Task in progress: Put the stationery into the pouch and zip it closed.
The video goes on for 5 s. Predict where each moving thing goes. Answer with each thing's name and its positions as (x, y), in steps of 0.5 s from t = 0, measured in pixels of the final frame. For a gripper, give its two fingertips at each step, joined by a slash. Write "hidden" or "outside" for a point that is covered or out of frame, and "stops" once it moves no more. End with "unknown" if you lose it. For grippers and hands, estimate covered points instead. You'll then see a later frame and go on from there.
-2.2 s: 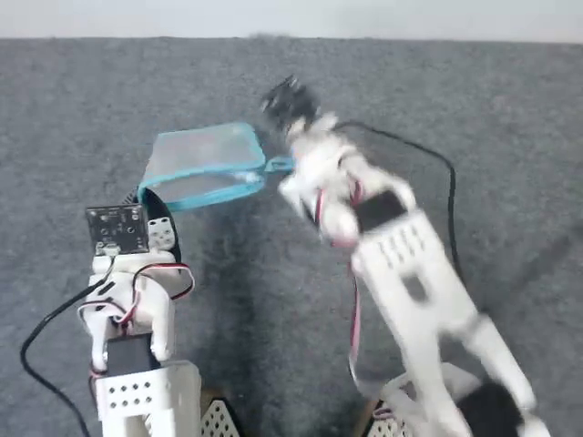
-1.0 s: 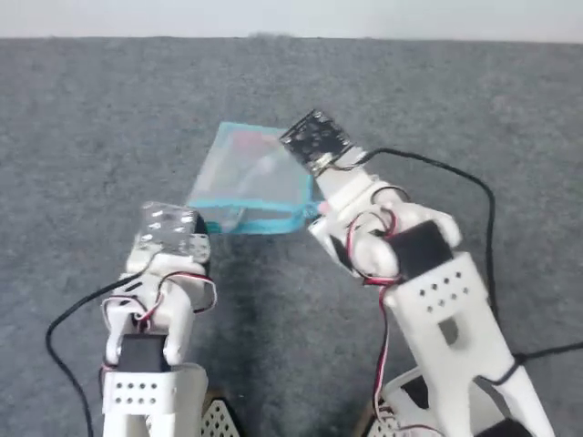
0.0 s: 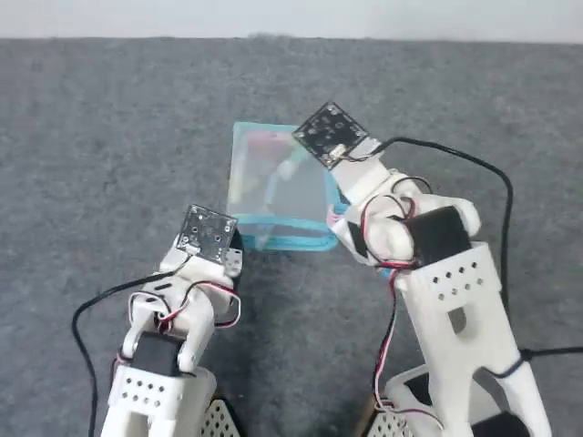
translucent pouch with blue trim: (282, 187) (282, 185) (281, 183) (279, 182) (272, 180) (264, 178) (259, 177) (259, 177) (258, 177) (258, 177) (281, 183)
left gripper: (227, 226)/(236, 226) (227, 226)/(237, 226) (228, 226)/(237, 227) (229, 227)/(238, 228) (228, 226)/(237, 227) (228, 226)/(237, 227) (228, 226)/(237, 227) (228, 226)/(237, 227) (228, 226)/(237, 227) (216, 225)/(225, 225) (212, 221)/(221, 221)
right gripper: (340, 212)/(347, 207) (348, 210)/(355, 205) (356, 208)/(363, 203) (359, 208)/(366, 202) (343, 214)/(350, 209) (326, 221)/(333, 216) (317, 224)/(324, 219) (320, 222)/(326, 217) (322, 220)/(329, 215) (328, 221)/(334, 216) (303, 259)/(310, 251)

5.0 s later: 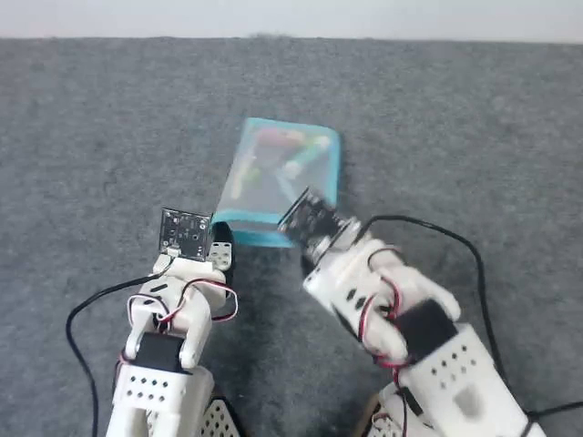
translucent pouch with blue trim: (281, 183) (311, 219) (305, 218) (297, 205) (295, 202) (291, 198) (287, 179) (286, 165) (289, 168) (292, 180) (288, 189)
left gripper: (212, 221)/(221, 221) (220, 221)/(228, 222) (218, 224)/(227, 225) (217, 225)/(226, 226) (215, 225)/(225, 225) (213, 224)/(222, 225) (210, 221)/(230, 223) (207, 221)/(239, 228) (227, 229)/(267, 246) (257, 238)/(294, 261) (260, 246)/(270, 252)
right gripper: (303, 259)/(310, 251) (262, 299)/(266, 291) (256, 308)/(281, 270) (281, 291)/(330, 231) (293, 270)/(341, 217) (287, 251)/(323, 216) (298, 216)/(316, 199) (306, 193)/(313, 187) (308, 199)/(315, 194) (305, 215)/(312, 210) (297, 230)/(305, 225)

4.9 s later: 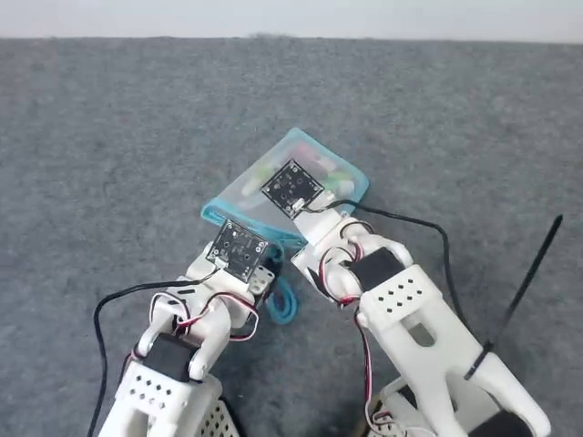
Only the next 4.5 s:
translucent pouch with blue trim: (288, 191) (289, 182) (301, 178) (315, 177) (298, 197) (326, 201) stops
left gripper: (267, 248)/(277, 255) (233, 239)/(242, 240) (223, 234)/(232, 236) (216, 231)/(224, 232) (213, 230)/(228, 235) (230, 236)/(273, 253) (201, 228)/(248, 235) (180, 237)/(229, 243) (159, 247)/(210, 250) (142, 255)/(195, 257)
right gripper: (297, 232)/(304, 227) (299, 222)/(306, 217) (322, 213)/(329, 208) (372, 205)/(380, 201) (411, 208)/(419, 206) (395, 209)/(403, 206) (396, 215)/(405, 212) (402, 236)/(411, 233) (408, 257)/(417, 254) (413, 274)/(422, 271)

